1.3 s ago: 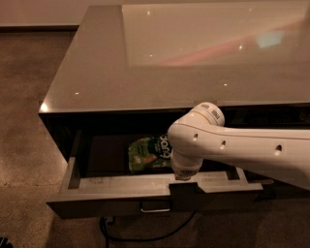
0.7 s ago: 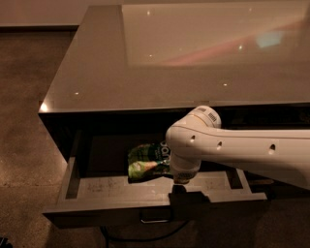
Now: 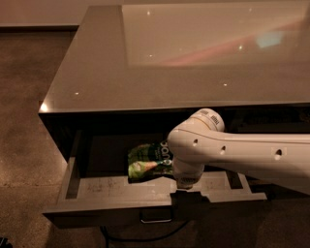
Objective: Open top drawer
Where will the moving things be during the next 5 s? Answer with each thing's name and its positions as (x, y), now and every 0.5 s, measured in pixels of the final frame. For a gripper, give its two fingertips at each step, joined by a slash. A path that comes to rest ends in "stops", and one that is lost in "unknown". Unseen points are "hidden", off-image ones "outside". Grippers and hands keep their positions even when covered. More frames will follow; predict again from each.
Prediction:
gray drawer with metal handle: (155, 183) (155, 184) (155, 187) (155, 189) stops
green chip bag: (156, 160) (157, 161) (157, 165) (158, 167) stops
robot gripper: (180, 187)/(184, 187) (183, 190)/(187, 190) (186, 195)/(190, 195) (187, 198)/(191, 198) (190, 201)/(194, 201) (191, 198)/(195, 198) (194, 190)/(198, 190) (197, 187)/(201, 187) (201, 190)/(205, 190) (205, 194)/(209, 194) (214, 198)/(217, 198)

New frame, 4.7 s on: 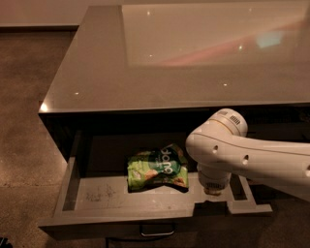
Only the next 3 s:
robot gripper: (206, 195)/(210, 195) (218, 200)/(221, 200) (223, 204)/(226, 204) (224, 207)/(228, 207) (225, 209)/(229, 209) (222, 204)/(226, 205) (219, 194)/(223, 195)

